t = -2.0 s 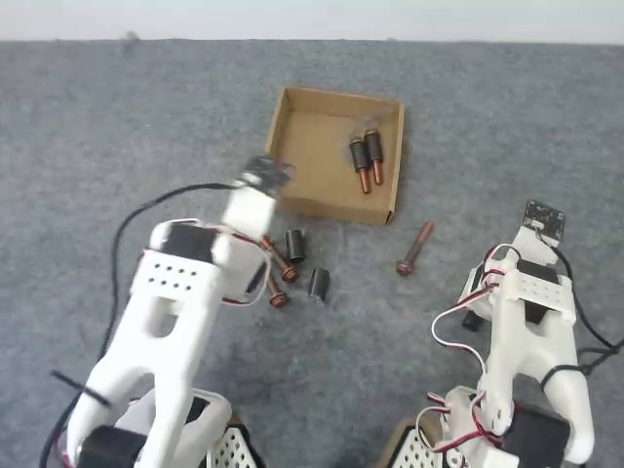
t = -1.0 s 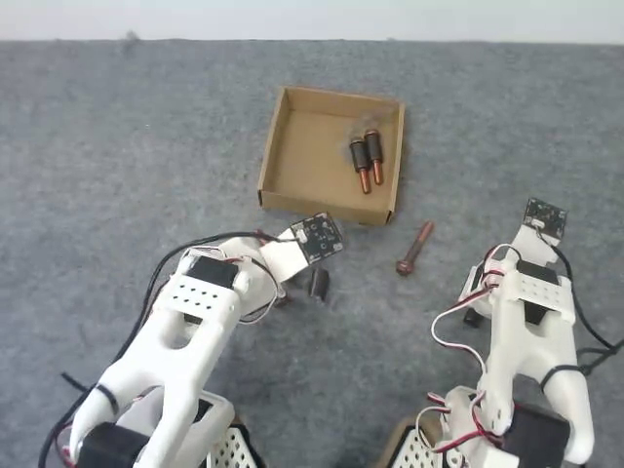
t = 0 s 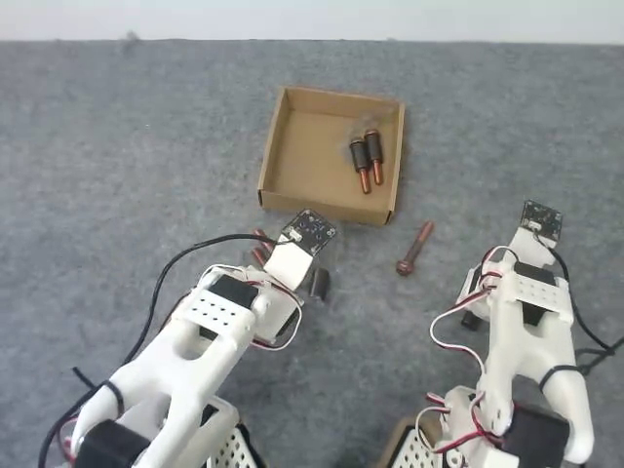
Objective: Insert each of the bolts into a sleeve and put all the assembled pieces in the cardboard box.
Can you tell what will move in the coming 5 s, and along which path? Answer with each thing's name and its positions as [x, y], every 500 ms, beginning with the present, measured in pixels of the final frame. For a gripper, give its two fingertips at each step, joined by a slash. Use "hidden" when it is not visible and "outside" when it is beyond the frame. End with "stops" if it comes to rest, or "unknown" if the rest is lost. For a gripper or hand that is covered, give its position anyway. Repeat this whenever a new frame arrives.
copper bolt: [277, 256] [277, 256] hidden hidden [291, 246] hidden hidden hidden hidden hidden hidden
left gripper: [255, 297]/[281, 317] [255, 282]/[284, 298] [270, 253]/[298, 270] [273, 246]/[292, 270] [269, 246]/[282, 272] [271, 236]/[282, 263] [273, 234]/[283, 258] [274, 235]/[283, 254] [275, 239]/[282, 249] [277, 240]/[284, 250] [282, 246]/[290, 255]

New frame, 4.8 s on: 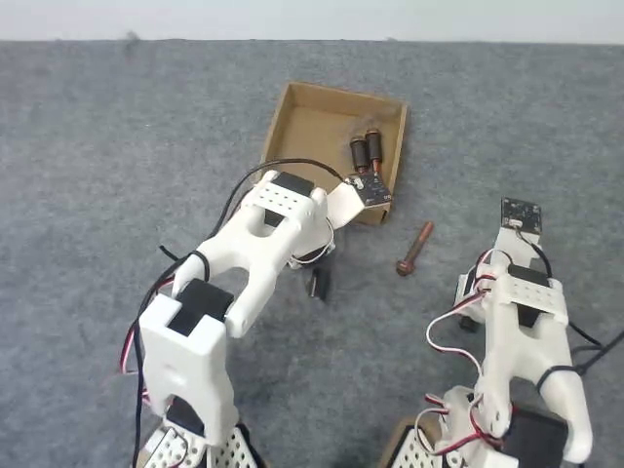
black sleeve: [470, 316] [470, 316] [470, 316] hidden hidden [437, 188] [421, 142] [396, 143] [338, 189] [320, 233] [310, 249]
left gripper: [282, 244]/[288, 254] [283, 251]/[293, 257] [239, 259]/[250, 261] [206, 270]/[217, 269] [185, 277]/[195, 276] stops
right gripper: [462, 311]/[480, 314] [462, 311]/[480, 314] [462, 311]/[480, 314] [466, 293]/[484, 296] [456, 251]/[475, 253] [426, 183]/[448, 181] [410, 136]/[432, 133] [384, 137]/[406, 133] [327, 184]/[349, 177] [308, 230]/[330, 220] [298, 246]/[319, 235]

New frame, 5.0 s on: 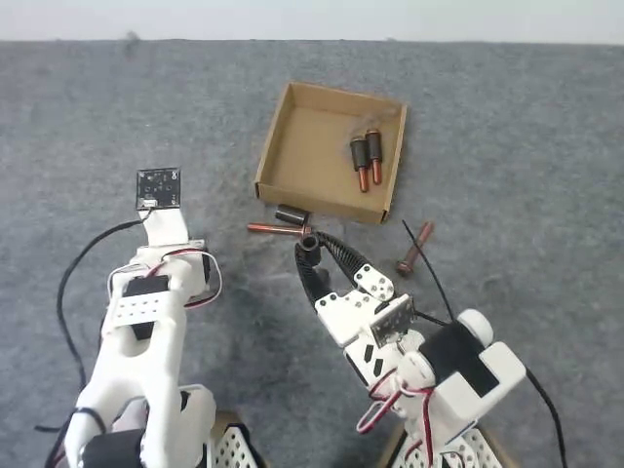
copper bolt: hidden hidden [250, 135] [272, 157] [297, 186] [294, 199] [284, 205] [287, 210] [291, 215] [300, 223] [304, 236]
left gripper: [184, 278]/[195, 277] [208, 217]/[221, 216] [232, 156]/[246, 156] [264, 154]/[279, 155] [289, 184]/[305, 187] [287, 195]/[303, 197] [278, 197]/[295, 199] [281, 203]/[297, 205] [284, 208]/[301, 212] [292, 218]/[308, 222] [296, 233]/[312, 238]

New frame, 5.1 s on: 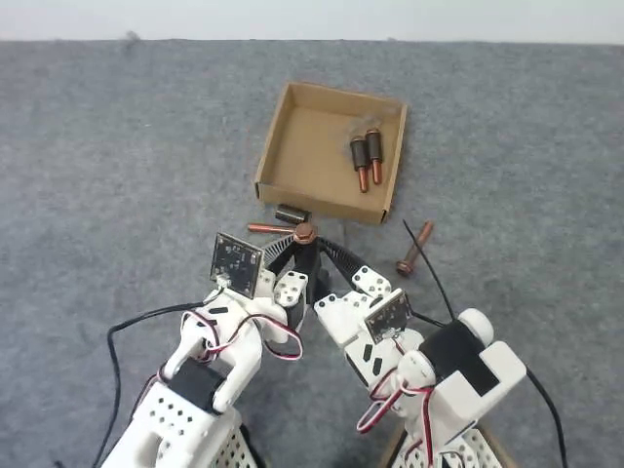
copper bolt: [305, 239] [308, 239] [312, 239] [314, 242] [315, 245] [317, 245] [317, 246] [317, 247] [317, 247] [317, 248] [335, 225]
black sleeve: [311, 254] [313, 252] [315, 250] [315, 250] [316, 250] [317, 250] [317, 250] [317, 251] [317, 251] [317, 252] [335, 228]
left gripper: [296, 236]/[312, 241] [299, 235]/[315, 241] [302, 232]/[320, 239] [303, 235]/[322, 242] [303, 237]/[324, 244] [300, 238]/[327, 244] [276, 223]/[302, 229] [213, 205]/[228, 207] [177, 220]/[182, 220] [188, 245]/[194, 245] [191, 256]/[197, 256]
right gripper: [300, 251]/[320, 239] [302, 249]/[323, 237] [304, 247]/[325, 235] [304, 247]/[325, 235] [304, 247]/[326, 235] [306, 246]/[327, 234] [305, 246]/[327, 235] [304, 247]/[327, 235] [304, 247]/[327, 235] [304, 248]/[327, 236] [324, 222]/[346, 214]

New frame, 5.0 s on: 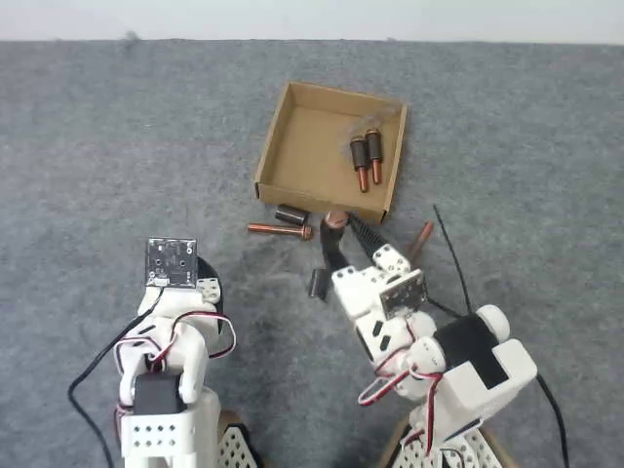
copper bolt: [335, 225] [349, 171] [358, 145] [360, 156] [362, 163] [364, 169] [351, 181] stops
black sleeve: [335, 228] [349, 173] [358, 145] [358, 151] hidden hidden hidden [346, 175] stops
right gripper: [324, 222]/[346, 214] [338, 167]/[361, 161] [347, 139]/[369, 134] [348, 149]/[369, 145] [351, 156]/[371, 153] [354, 163]/[373, 160] [341, 175]/[360, 170] [336, 177]/[358, 172] [334, 168]/[357, 162] [338, 155]/[362, 150] [346, 176]/[370, 172]

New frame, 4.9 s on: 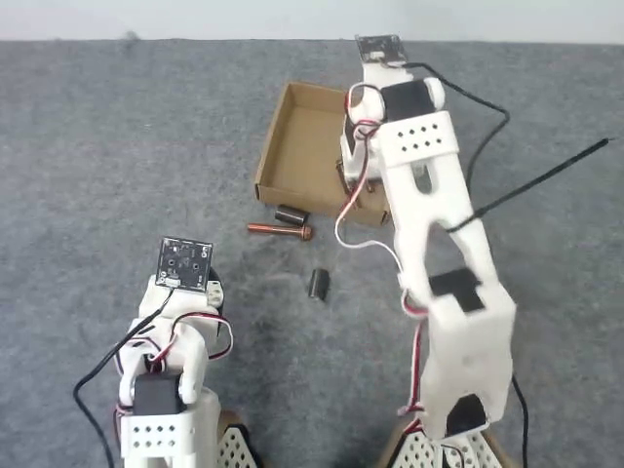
black sleeve: [319, 284] [319, 284] [319, 284] hidden hidden hidden hidden hidden hidden [412, 271] [462, 280]
right gripper: [347, 161]/[371, 157] [341, 239]/[366, 234] [341, 312]/[367, 305] [315, 315]/[341, 306] [308, 293]/[336, 289] [306, 283]/[333, 282] [308, 283]/[331, 283] [311, 283]/[330, 282] [340, 263]/[359, 263] [392, 263]/[412, 267] [455, 272]/[472, 280]

